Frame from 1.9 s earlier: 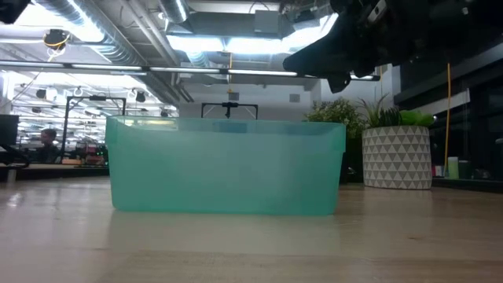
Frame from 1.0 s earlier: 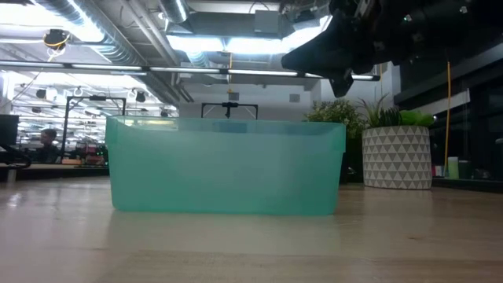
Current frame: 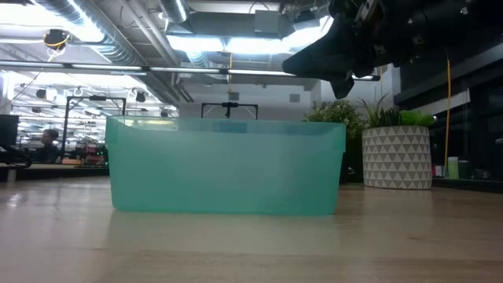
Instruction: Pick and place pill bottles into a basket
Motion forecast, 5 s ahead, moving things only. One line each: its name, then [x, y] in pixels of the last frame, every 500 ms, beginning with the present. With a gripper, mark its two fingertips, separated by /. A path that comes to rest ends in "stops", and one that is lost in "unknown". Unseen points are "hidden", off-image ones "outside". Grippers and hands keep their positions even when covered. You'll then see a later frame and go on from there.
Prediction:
white pill bottle: hidden hidden hidden hidden hidden [121, 57] [164, 80] [197, 107] [219, 147] [220, 155] [219, 160]
robot's left gripper: outside outside outside outside outside [126, 47]/[101, 38] [160, 62]/[143, 54] [206, 86]/[189, 83] [228, 126]/[213, 126] [226, 133]/[211, 134] [227, 135]/[211, 137]

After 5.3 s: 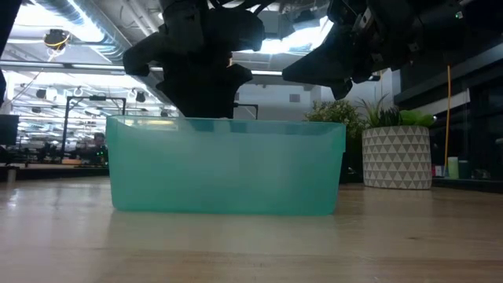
robot's left gripper: [227, 135]/[210, 138] [225, 135]/[210, 138] [228, 130]/[209, 133] [218, 74]/[203, 75] [156, 40]/[156, 39] [139, 63]/[139, 63] [140, 76]/[140, 76] [143, 84]/[143, 84] stops
robot's right gripper: [284, 73]/[284, 74] [284, 73]/[284, 74] [284, 73]/[284, 74] [284, 75]/[284, 76] [288, 82]/[288, 82] [287, 80]/[287, 80] [284, 50]/[284, 51] [353, 9]/[353, 10] [388, 49]/[388, 49] [401, 51]/[401, 51] [401, 52]/[401, 52]

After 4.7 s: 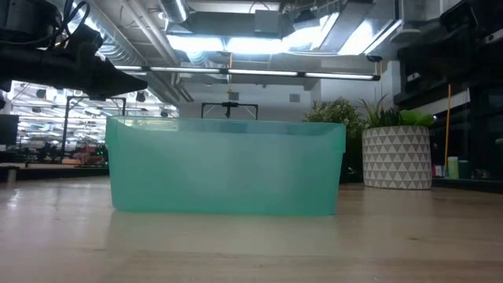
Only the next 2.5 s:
robot's right gripper: [401, 51]/[401, 52] [401, 52]/[401, 52] [423, 53]/[423, 53] [433, 50]/[432, 51] stops

